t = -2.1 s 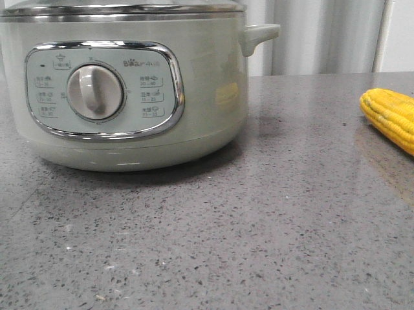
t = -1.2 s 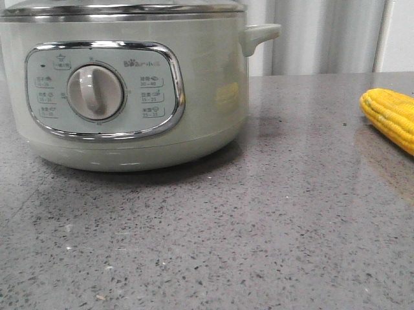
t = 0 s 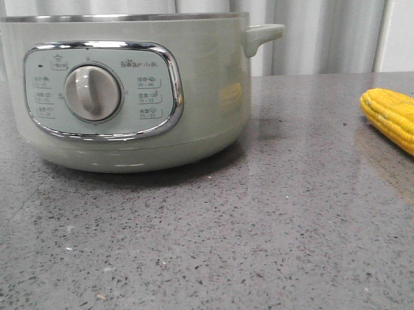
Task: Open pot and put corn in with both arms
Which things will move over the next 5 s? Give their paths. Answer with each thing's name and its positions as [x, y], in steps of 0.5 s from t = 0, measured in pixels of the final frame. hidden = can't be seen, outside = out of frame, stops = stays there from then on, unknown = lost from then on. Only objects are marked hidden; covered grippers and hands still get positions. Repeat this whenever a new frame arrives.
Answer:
yellow corn cob: [393, 118] [393, 118] [393, 118] [393, 118] [393, 118] [393, 118] [393, 118] [393, 118] [390, 108] hidden hidden

